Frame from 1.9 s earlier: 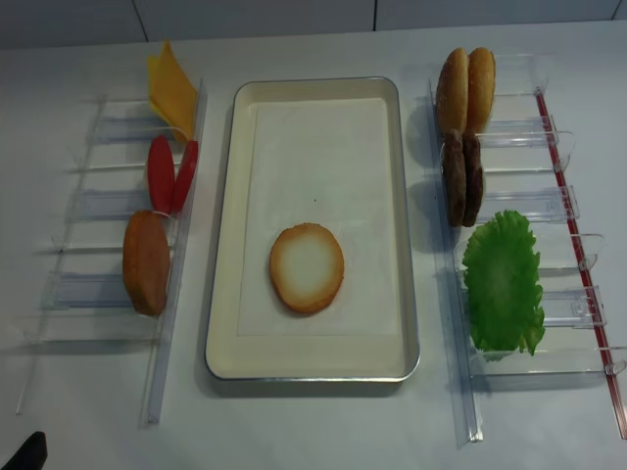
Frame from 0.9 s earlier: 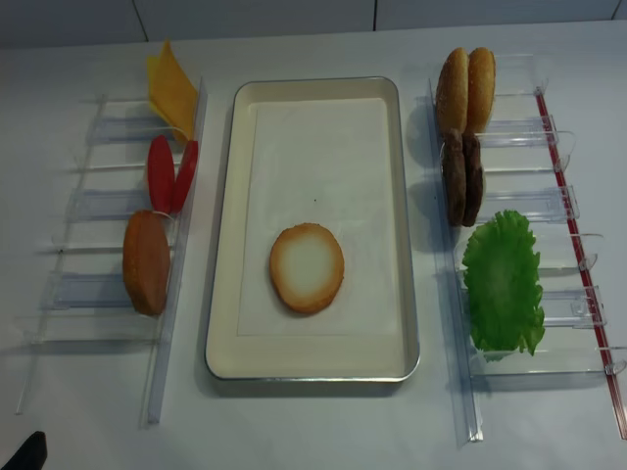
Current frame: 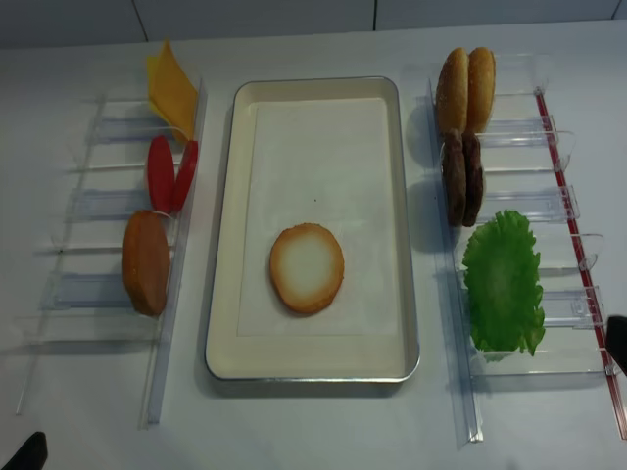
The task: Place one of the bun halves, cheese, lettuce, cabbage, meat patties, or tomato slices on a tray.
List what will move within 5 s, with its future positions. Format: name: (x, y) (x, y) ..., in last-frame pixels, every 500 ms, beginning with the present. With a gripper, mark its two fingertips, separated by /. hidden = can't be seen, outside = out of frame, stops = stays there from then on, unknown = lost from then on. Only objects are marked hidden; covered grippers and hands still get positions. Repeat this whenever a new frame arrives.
round green lettuce leaf: (503, 282) (503, 282) (503, 282) (503, 282) (503, 282) (503, 282) (503, 282) (503, 280) (505, 276) (506, 272) (503, 246)
right gripper: (607, 341)/(609, 323) (543, 254)/(543, 236) (518, 249)/(516, 230) (504, 245)/(502, 224) (506, 247)/(503, 226) (509, 247)/(506, 227) (511, 244)/(508, 227) (513, 238)/(509, 225) (515, 230)/(511, 220) (517, 222)/(513, 215) (515, 193)/(511, 187)

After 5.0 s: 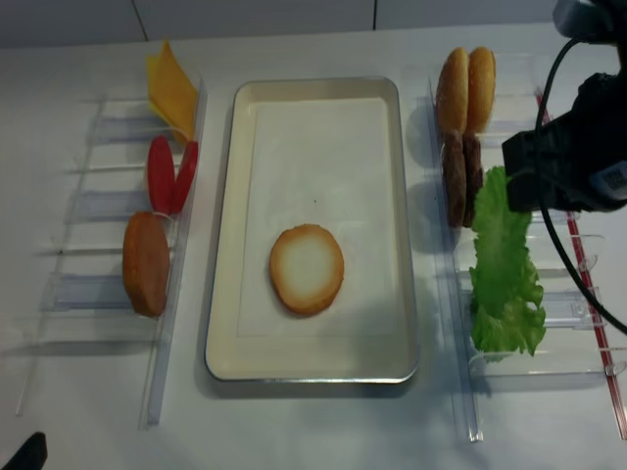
round green lettuce leaf: (503, 242) (405, 243) (316, 252) (278, 259) (284, 262) (300, 259) (307, 257) (308, 260) stops
right gripper: (514, 189)/(510, 183) (417, 192)/(413, 186) (313, 207)/(310, 201) (280, 216)/(276, 210) (290, 218)/(286, 212) (310, 214)/(306, 208) (319, 211)/(315, 206) (320, 217)/(316, 211) (325, 218)/(316, 208) (336, 213)/(316, 191) (352, 206)/(327, 180)

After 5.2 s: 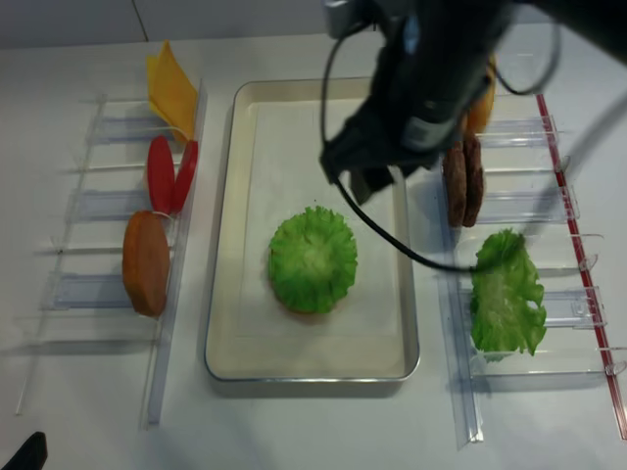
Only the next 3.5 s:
right gripper: (362, 203)/(336, 176) (519, 323)/(495, 283) outside outside outside outside outside outside

